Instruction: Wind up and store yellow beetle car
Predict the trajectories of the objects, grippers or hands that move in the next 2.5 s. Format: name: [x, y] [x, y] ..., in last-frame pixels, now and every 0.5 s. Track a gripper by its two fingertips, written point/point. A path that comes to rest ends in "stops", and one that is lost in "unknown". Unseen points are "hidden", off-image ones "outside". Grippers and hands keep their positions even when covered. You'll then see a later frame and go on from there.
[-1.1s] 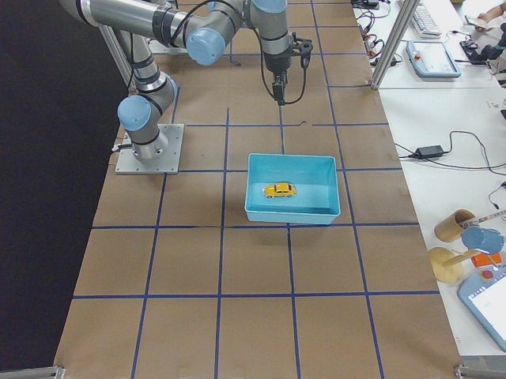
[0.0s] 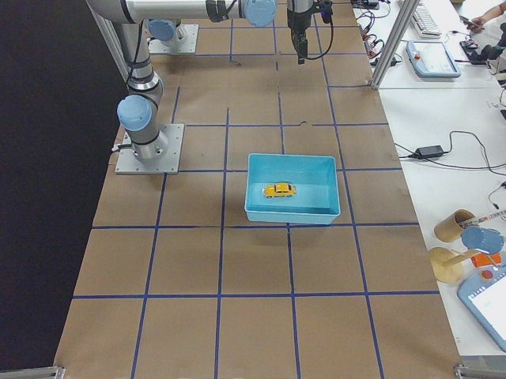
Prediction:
robot's right gripper: [297, 48]/[301, 65] [294, 48]/[298, 65] [292, 53]/[294, 69] stops

